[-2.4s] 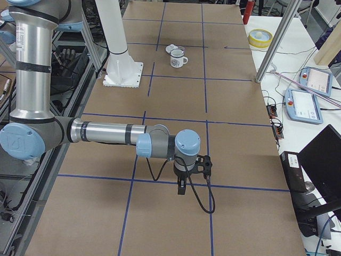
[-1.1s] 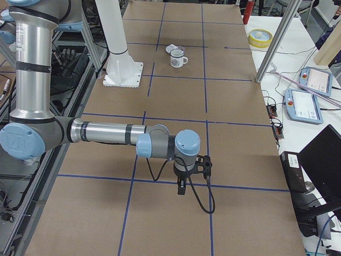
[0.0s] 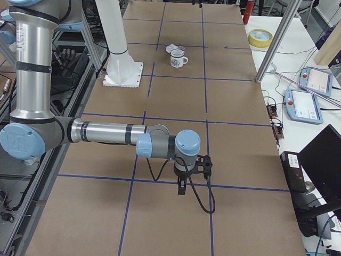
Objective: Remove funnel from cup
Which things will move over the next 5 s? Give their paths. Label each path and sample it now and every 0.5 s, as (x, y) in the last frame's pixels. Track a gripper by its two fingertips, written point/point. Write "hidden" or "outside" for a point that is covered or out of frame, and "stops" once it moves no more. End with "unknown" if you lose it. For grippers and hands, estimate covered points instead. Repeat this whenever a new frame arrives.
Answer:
clear funnel: (178, 52) (178, 52) (178, 52) (178, 52) (178, 52) (178, 52) (178, 52) (178, 49) (185, 39) (197, 42) (210, 45)
robot's left gripper: (192, 8)/(199, 11) (193, 26)/(202, 28) (184, 41)/(195, 43) (181, 49)/(191, 52) (178, 52)/(187, 55) (178, 53)/(185, 56) (180, 55)/(184, 56) (182, 55)/(182, 55) (191, 40)/(191, 40) (211, 38)/(212, 38) (221, 43)/(221, 42)

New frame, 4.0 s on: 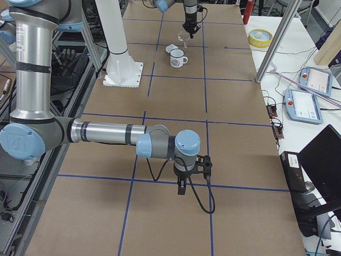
clear funnel: (184, 38) (196, 42) (209, 45) (216, 48) (215, 51) (215, 54) (216, 56) (212, 57) (208, 57) stops
robot's left gripper: (190, 41)/(190, 41) (210, 38)/(210, 38) (221, 42)/(221, 42) (218, 46)/(218, 45) (217, 48)/(218, 48) (217, 50)/(218, 50) (218, 52)/(219, 51) (209, 50)/(215, 47) (199, 44)/(207, 42) (190, 41)/(198, 42) (172, 43)/(179, 46)

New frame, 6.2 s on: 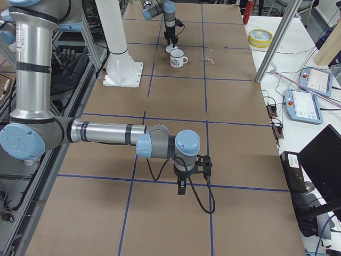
white cup lid: (172, 49) (174, 46) (176, 42) (177, 42) (177, 45) (177, 49) stops
robot's left gripper: (168, 46)/(173, 49) (169, 48)/(172, 49) (173, 38)/(176, 40) (174, 43)/(177, 44) (174, 46)/(177, 48) (174, 48)/(177, 50) (174, 49)/(177, 51) (174, 50)/(177, 52) (173, 49)/(177, 52) (177, 41)/(183, 47) (193, 17)/(196, 22)

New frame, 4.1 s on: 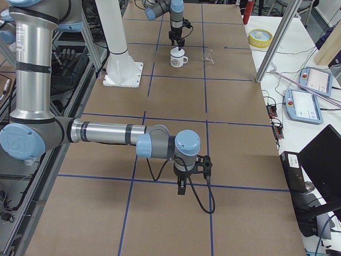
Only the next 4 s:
robot's left gripper: (173, 48)/(178, 52) (181, 36)/(186, 42) (194, 11)/(197, 17) outside outside outside outside stops

